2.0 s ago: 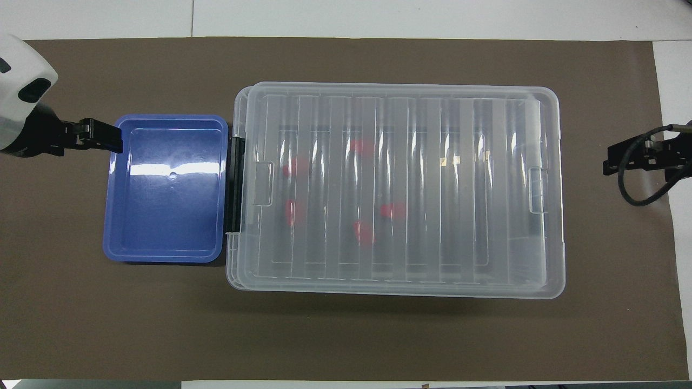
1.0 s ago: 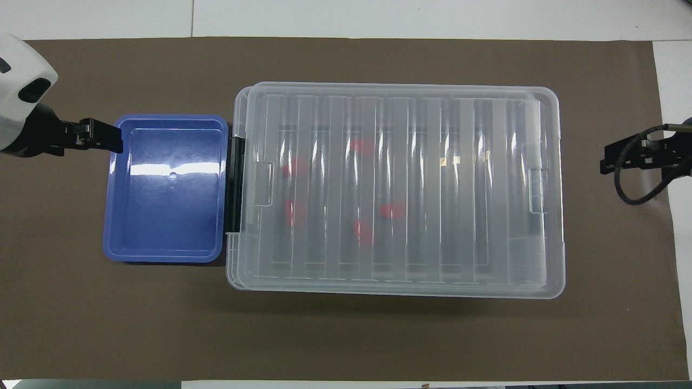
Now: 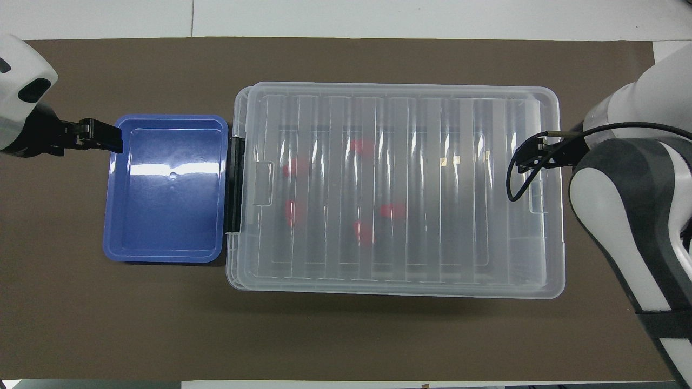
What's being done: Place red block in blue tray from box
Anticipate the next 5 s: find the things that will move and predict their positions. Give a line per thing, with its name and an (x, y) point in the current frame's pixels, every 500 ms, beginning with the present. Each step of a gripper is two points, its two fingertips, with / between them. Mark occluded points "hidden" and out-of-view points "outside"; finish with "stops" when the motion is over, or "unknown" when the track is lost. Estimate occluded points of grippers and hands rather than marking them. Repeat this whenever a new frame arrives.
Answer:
clear plastic box lid: (401, 189) (401, 189) (401, 189) (401, 189) (401, 189) (406, 189) (423, 189) (435, 189) (456, 190) (472, 190) (484, 191)
robot's left gripper: (114, 144)/(58, 147) (114, 144)/(58, 147) (114, 144)/(58, 147) (114, 144)/(58, 147) (114, 144)/(58, 147) (114, 144)/(58, 147) (114, 144)/(58, 147) (114, 144)/(58, 147) (117, 144)/(61, 147) (150, 143)/(95, 145) (229, 163)/(176, 166)
robot's right gripper: (574, 171)/(525, 167) (575, 184)/(528, 180) (589, 188)/(543, 185) (596, 185)/(550, 183) (598, 185)/(552, 183) (602, 182)/(555, 181) (622, 180)/(576, 181) (635, 181)/(588, 182) (664, 180)/(617, 183) (673, 180)/(626, 184) (686, 182)/(639, 186)

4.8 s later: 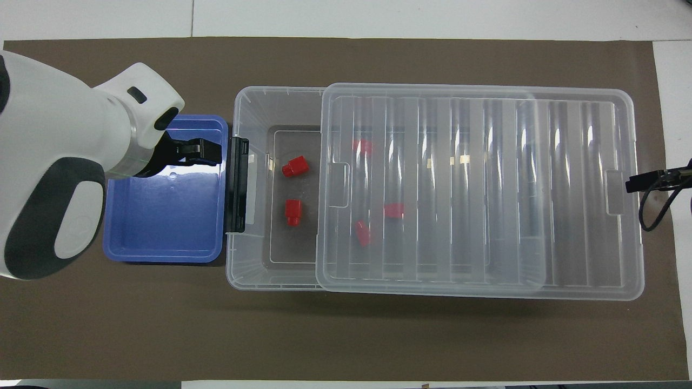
clear plastic box lid: (479, 190) (493, 191) (499, 191) (503, 191) stops
red block: (293, 212) (293, 212) (293, 212) (293, 212) (293, 212) hidden hidden hidden hidden hidden (156, 168)
robot's left gripper: (207, 155)/(153, 158) (264, 179)/(214, 183) (291, 193)/(244, 200) (309, 200)/(267, 205) (311, 204)/(274, 208) (314, 206)/(280, 209) (307, 214)/(288, 215) (300, 207)/(285, 208) (287, 203)/(270, 205) (241, 185)/(223, 188) (153, 169)/(135, 170)
robot's right gripper: (678, 182)/(631, 185) outside/(646, 187) outside/(651, 189) outside/(653, 190) outside/(655, 191) outside/(660, 187) outside/(654, 168) outside/(647, 166) outside/(647, 166) outside/(644, 168) outside/(639, 163)

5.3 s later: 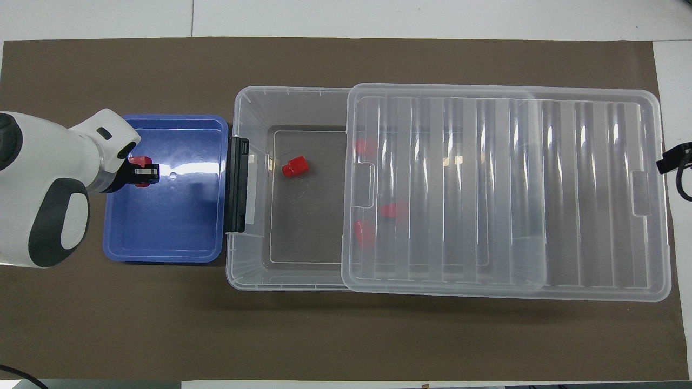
clear plastic box lid: (505, 191) (505, 191) (505, 191) (483, 190) (463, 189) (432, 189) (422, 189) (417, 189) (410, 189) (404, 189) (404, 189)
red block: (141, 172) (156, 181) (164, 187) stops
robot's left gripper: (151, 176)/(135, 177) (165, 184)/(150, 185) (178, 182)/(139, 184) (150, 161)/(103, 164) (108, 154)/(51, 160) (99, 163)/(40, 170) (77, 161)/(17, 171) stops
robot's right gripper: outside/(673, 166) outside (680, 181)/(679, 181) (643, 178)/(642, 178) (610, 174)/(609, 174) (586, 176)/(586, 176) (577, 178)/(576, 178) (571, 178)/(571, 178) stops

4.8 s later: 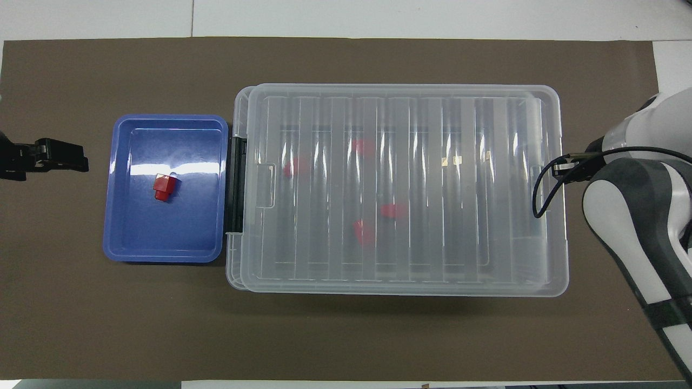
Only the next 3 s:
robot's right gripper: (563, 178)/(562, 178) (594, 171)/(581, 171) (676, 161)/(617, 162) outside/(633, 162) (679, 161)/(621, 163) (671, 163)/(614, 165) (671, 163)/(613, 165)

